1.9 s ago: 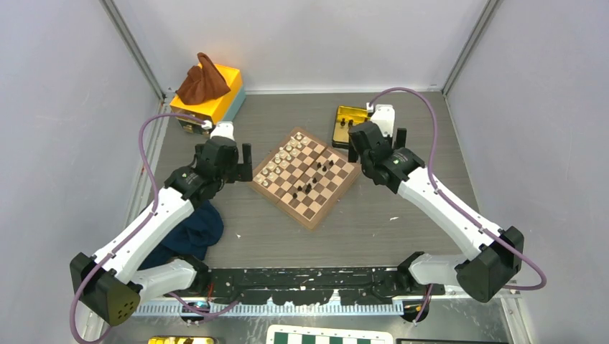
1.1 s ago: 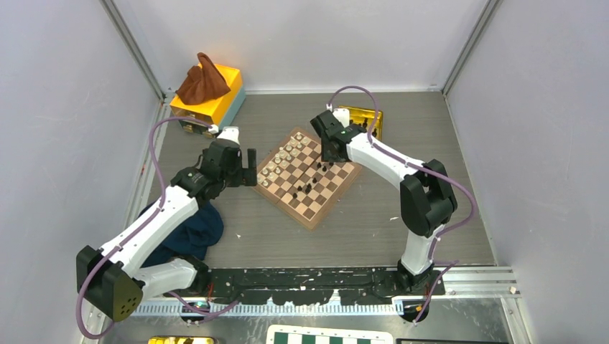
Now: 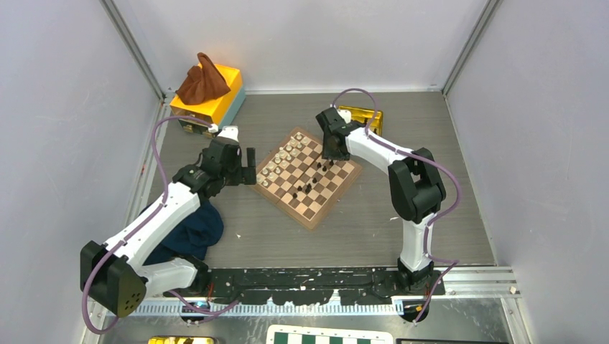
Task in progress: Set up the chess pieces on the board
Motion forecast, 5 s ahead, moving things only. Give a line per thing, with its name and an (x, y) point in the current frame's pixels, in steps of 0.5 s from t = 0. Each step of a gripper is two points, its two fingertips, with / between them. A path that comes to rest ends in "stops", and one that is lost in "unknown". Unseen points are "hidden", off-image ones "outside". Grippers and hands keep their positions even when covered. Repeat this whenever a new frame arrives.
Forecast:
robot's right gripper: (330, 158)/(340, 159) (329, 157)/(338, 158) (329, 158)/(337, 158) (330, 161)/(335, 162) (332, 161)/(335, 161) (338, 160)/(340, 160) (343, 161)/(345, 162) (341, 162)/(343, 162) (339, 162)/(344, 163) (336, 162)/(347, 163) (329, 155)/(341, 156)

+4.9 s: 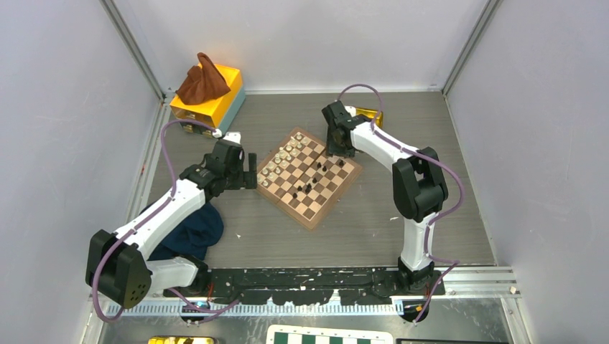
black chess pawn: (319, 164) (319, 164) (319, 164) (319, 164) (319, 164) (319, 160) (324, 158) (332, 165) stops
robot's right gripper: (333, 156)/(344, 156) (321, 159)/(332, 159) (315, 158)/(326, 158) (315, 162)/(323, 161) (318, 163)/(321, 163) (318, 160)/(320, 160) (322, 156)/(324, 155) (332, 161)/(335, 161) (336, 168)/(338, 168) stops

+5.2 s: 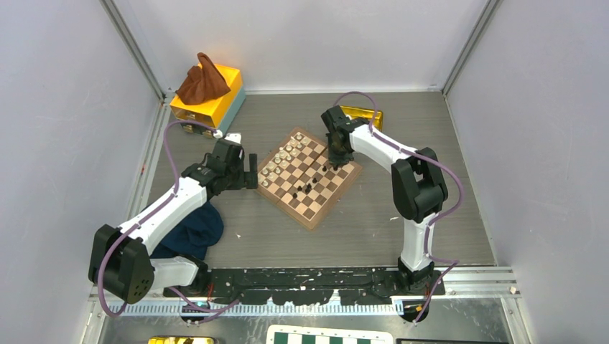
robot's right gripper: (335, 166)/(337, 166) (335, 167)/(337, 167) (333, 165)/(338, 165) (333, 164)/(339, 164) (325, 161)/(334, 161) (321, 164)/(329, 163) (321, 166)/(328, 166) (323, 167)/(325, 166) (324, 169)/(326, 169) (327, 173)/(329, 173) (328, 173)/(330, 173)

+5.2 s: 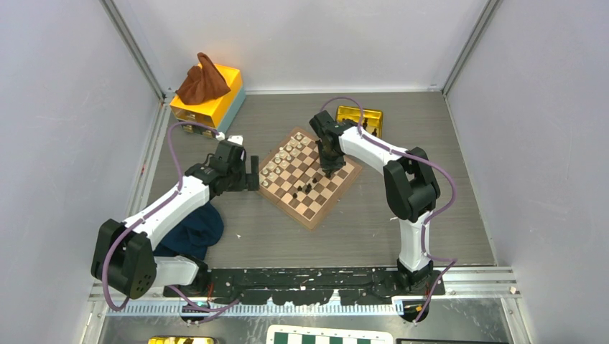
robot's right gripper: (328, 173)/(330, 173) (329, 172)/(331, 172) (327, 173)/(334, 172) (327, 171)/(334, 170) (316, 167)/(327, 165) (310, 170)/(321, 167) (310, 175)/(321, 173) (311, 178)/(318, 177) (314, 178)/(316, 178) (316, 177)/(318, 177) (322, 178)/(324, 177)

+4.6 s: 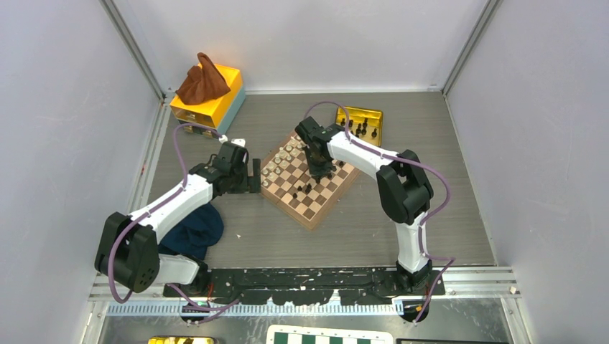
robot's right gripper: (318, 178)/(320, 177) (323, 178)/(325, 178) (324, 178)/(326, 177) (323, 178)/(325, 178) (322, 179)/(327, 178) (320, 176)/(327, 175) (312, 174)/(321, 172) (307, 176)/(316, 174) (306, 178)/(315, 176) (306, 183)/(315, 180) (308, 185)/(313, 184)

